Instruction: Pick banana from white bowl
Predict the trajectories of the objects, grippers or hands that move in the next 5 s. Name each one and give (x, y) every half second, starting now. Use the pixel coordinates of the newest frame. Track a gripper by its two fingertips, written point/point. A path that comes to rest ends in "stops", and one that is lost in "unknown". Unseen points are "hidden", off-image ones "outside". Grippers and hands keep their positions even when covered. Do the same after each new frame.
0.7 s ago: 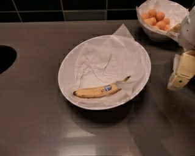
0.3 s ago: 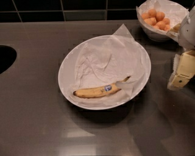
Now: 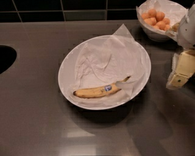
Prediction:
robot gripper: (171, 87)/(167, 33) (159, 85)/(152, 29) (150, 83)/(140, 28) (143, 81)/(132, 28) (136, 79)/(124, 30) (127, 76)/(117, 38) (120, 75)/(112, 44) (116, 75)/(109, 50) (114, 76)/(107, 55) (111, 81)/(104, 61) (110, 85)/(103, 66)

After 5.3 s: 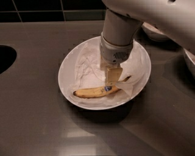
yellow banana: (101, 91) (101, 91) (101, 91) (101, 91) (101, 91) (101, 91) (101, 90) (101, 90) (101, 90) (99, 90) (93, 90)
white paper liner: (108, 69) (108, 69) (108, 69) (108, 69) (108, 69) (108, 69) (108, 69) (108, 69) (108, 69) (107, 70) (103, 73)
robot gripper: (110, 86)/(104, 69) (110, 88)/(104, 71) (110, 91)/(104, 74) (110, 93)/(104, 77) (110, 95)/(104, 79) (110, 96)/(105, 81) (110, 96)/(106, 85) (110, 96)/(106, 86) (110, 97)/(106, 86) (109, 97)/(106, 86) (105, 97)/(101, 85)

